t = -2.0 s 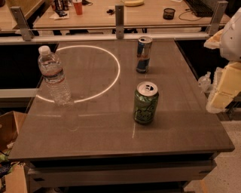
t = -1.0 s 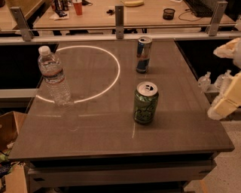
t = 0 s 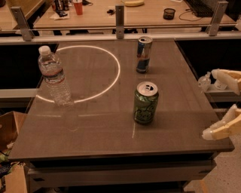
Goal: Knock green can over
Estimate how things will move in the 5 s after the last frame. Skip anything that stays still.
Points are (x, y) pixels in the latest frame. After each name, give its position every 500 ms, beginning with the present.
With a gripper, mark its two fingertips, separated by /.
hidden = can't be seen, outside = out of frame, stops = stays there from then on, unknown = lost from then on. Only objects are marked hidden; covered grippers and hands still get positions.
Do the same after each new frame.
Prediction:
robot gripper: (204, 135)/(213, 73) (188, 139)/(197, 74) (180, 142)/(189, 76) (173, 143)/(187, 79) (163, 140)/(186, 81) (158, 143)/(181, 89) (149, 143)/(171, 94) (138, 138)/(158, 91) (131, 133)/(151, 85) (130, 125)/(148, 85) (129, 112)/(140, 94)

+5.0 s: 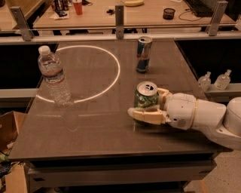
green soda can: (145, 103) (146, 97) (144, 87) (140, 83) (137, 80) (135, 77) (135, 77) (129, 86) (124, 95) (126, 104) (128, 111)
robot gripper: (129, 112)/(140, 94) (130, 106)/(140, 88) (129, 98)/(136, 77) (132, 96)/(129, 74) (134, 94)/(123, 72) (136, 93)/(119, 71) (136, 94)/(119, 71) (132, 101)/(112, 80) (130, 107)/(108, 90) (135, 113)/(111, 99) (140, 117)/(114, 107)

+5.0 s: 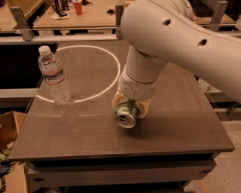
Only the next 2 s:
green soda can: (128, 111) (129, 115) (129, 115) (132, 116) (140, 121)
robot gripper: (140, 117)/(114, 107) (142, 121)/(115, 112) (142, 121)/(115, 112) (147, 121)/(111, 110) (163, 121)/(99, 103)

